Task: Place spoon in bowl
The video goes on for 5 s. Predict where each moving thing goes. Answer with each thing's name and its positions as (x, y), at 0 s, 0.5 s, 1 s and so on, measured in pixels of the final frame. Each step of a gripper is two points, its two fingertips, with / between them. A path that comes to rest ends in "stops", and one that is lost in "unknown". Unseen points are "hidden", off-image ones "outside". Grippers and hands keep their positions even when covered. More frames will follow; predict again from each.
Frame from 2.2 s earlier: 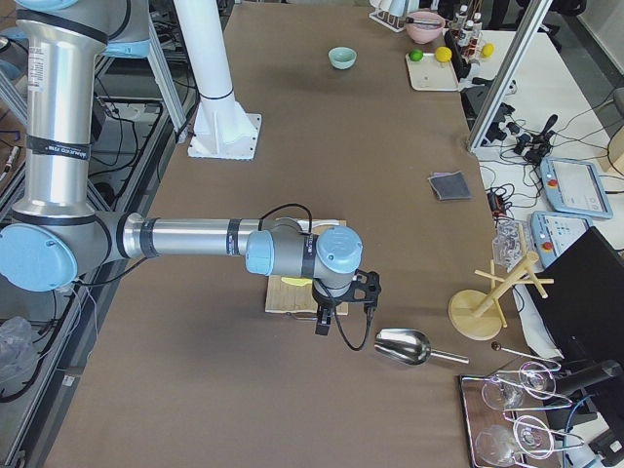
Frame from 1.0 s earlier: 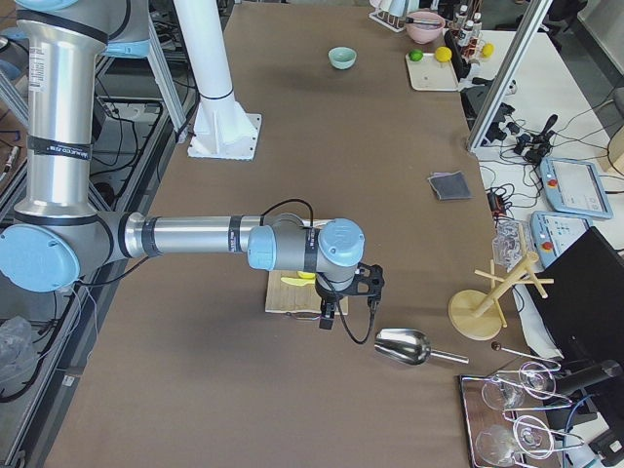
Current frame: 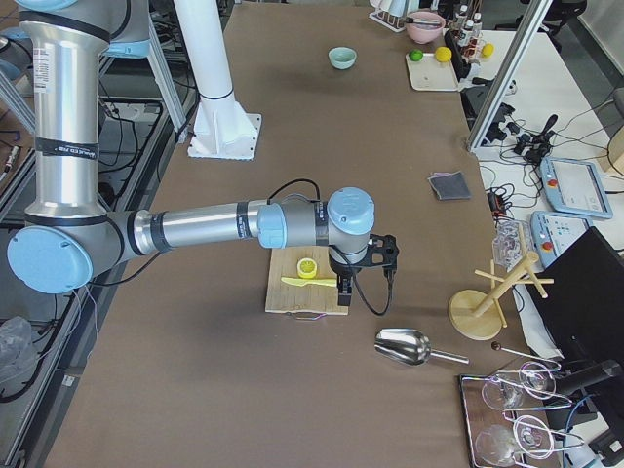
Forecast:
light green bowl: (342, 58) (342, 58) (342, 58) (342, 58) (341, 58) (341, 60) (348, 81) (354, 102) (349, 116) (344, 130) (343, 131)
robot's left gripper: outside (355, 12)/(351, 17) (352, 35)/(347, 40) (345, 48)/(340, 53) (340, 55)/(336, 58) (340, 57)/(340, 57) (353, 69)/(353, 69) (350, 101)/(350, 102) (340, 120)/(340, 120) (339, 123)/(339, 123) (342, 111)/(341, 118)
robot's right gripper: (344, 267)/(343, 300) (351, 257)/(352, 290) (352, 254)/(353, 287) (351, 252)/(352, 285) (351, 244)/(353, 276) (346, 227)/(351, 258) (345, 219)/(348, 248) (350, 209)/(348, 236) (348, 201)/(346, 228) (347, 199)/(345, 225) (342, 197)/(341, 223)

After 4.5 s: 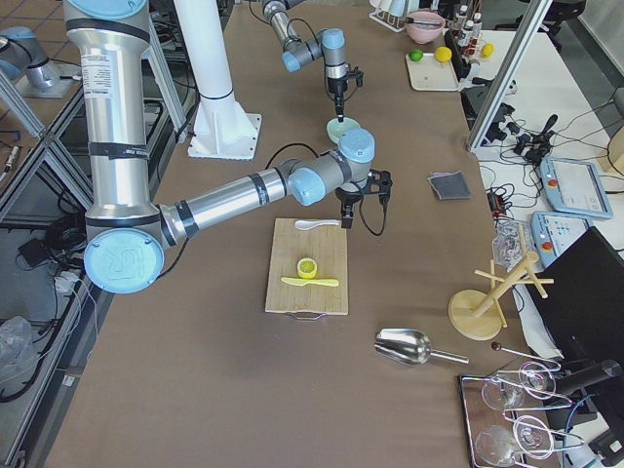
white spoon: (315, 224) (315, 224) (315, 224) (315, 224) (315, 224) (315, 224) (315, 224) (315, 224) (316, 222) (324, 205) (335, 179)
robot's left gripper: (339, 122)/(339, 123) (343, 109)/(342, 117) (359, 91)/(358, 99) (373, 76)/(371, 85) (376, 72)/(372, 82) stops
robot's right gripper: (347, 199)/(345, 225) (342, 197)/(341, 222) (333, 197)/(332, 220) (325, 196)/(326, 217) (321, 204)/(322, 224) (320, 210)/(321, 231) (321, 216)/(322, 230) (321, 218)/(322, 229) (322, 222)/(322, 226) (330, 208)/(330, 211) (346, 167)/(346, 171)

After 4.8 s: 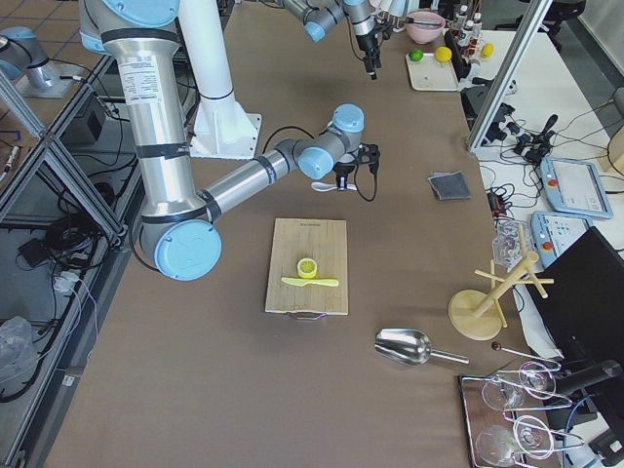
white spoon: (332, 187) (340, 167) (347, 146) (355, 125) (353, 128) (352, 132) (352, 132) hidden hidden hidden (352, 132)
robot's left gripper: (376, 70)/(372, 81) (377, 64)/(374, 75) (380, 41)/(376, 52) (380, 32)/(376, 44) (380, 29)/(377, 41) (380, 29)/(377, 41) (379, 24)/(375, 36) outside/(371, 11) outside outside outside
robot's right gripper: (340, 185)/(340, 189) (358, 143)/(358, 146) (369, 127)/(369, 130) (362, 124)/(362, 127) (355, 122)/(355, 125) (356, 115)/(356, 126) (357, 111)/(356, 130) (346, 145)/(350, 166) (348, 206)/(355, 232) (341, 283)/(347, 317) (332, 305)/(335, 341)

